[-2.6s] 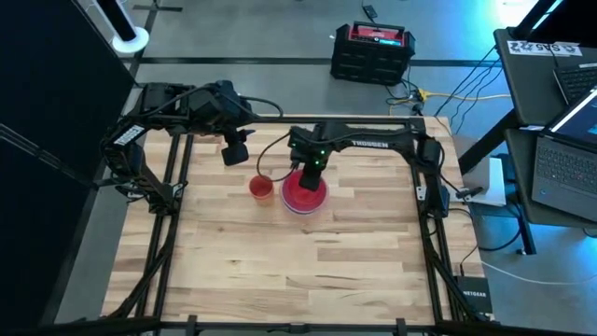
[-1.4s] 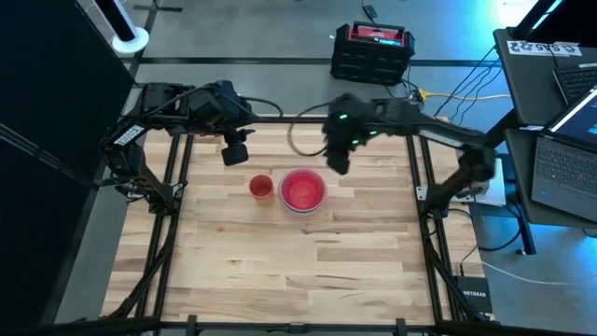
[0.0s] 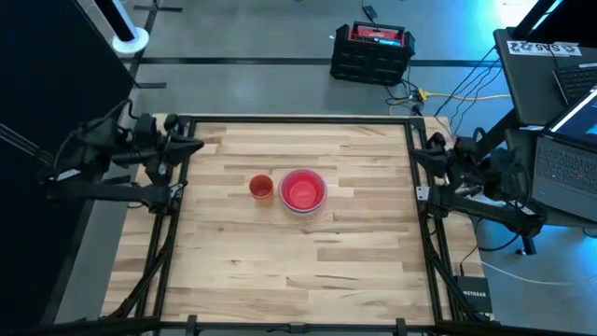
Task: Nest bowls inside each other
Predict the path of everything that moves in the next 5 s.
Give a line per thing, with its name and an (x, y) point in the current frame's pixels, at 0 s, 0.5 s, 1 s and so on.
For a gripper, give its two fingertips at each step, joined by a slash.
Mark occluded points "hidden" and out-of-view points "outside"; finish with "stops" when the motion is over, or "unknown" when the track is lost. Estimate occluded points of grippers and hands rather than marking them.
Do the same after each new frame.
robot's left gripper: (205, 145)/(205, 145) (211, 172)/(211, 172) (207, 182)/(207, 182) (208, 182)/(208, 182) (210, 181)/(210, 181) (211, 181)/(211, 181) (211, 180)/(211, 180) (215, 181)/(215, 181) (220, 183)/(220, 183) (228, 190)/(228, 190) (230, 191)/(230, 191)
robot's right gripper: (410, 151)/(410, 151) (396, 162)/(396, 162) (387, 173)/(387, 173) (375, 171)/(375, 171) (370, 170)/(370, 170) (366, 179)/(366, 179) (365, 180)/(365, 180) (367, 173)/(367, 173) stops

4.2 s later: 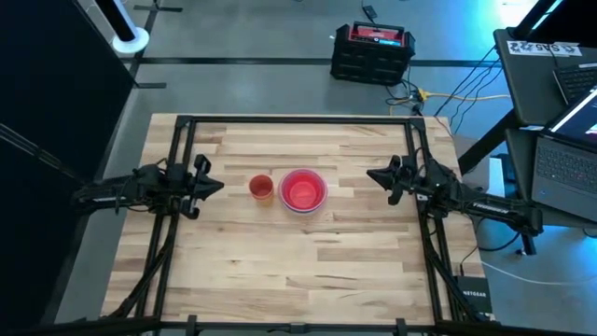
robot's right gripper: (367, 172)/(367, 172) (366, 175)/(366, 175) (366, 175)/(366, 175) (366, 177)/(366, 177) (366, 184)/(366, 184) (365, 184)/(365, 184) (365, 189)/(365, 189) (366, 203)/(366, 203) stops

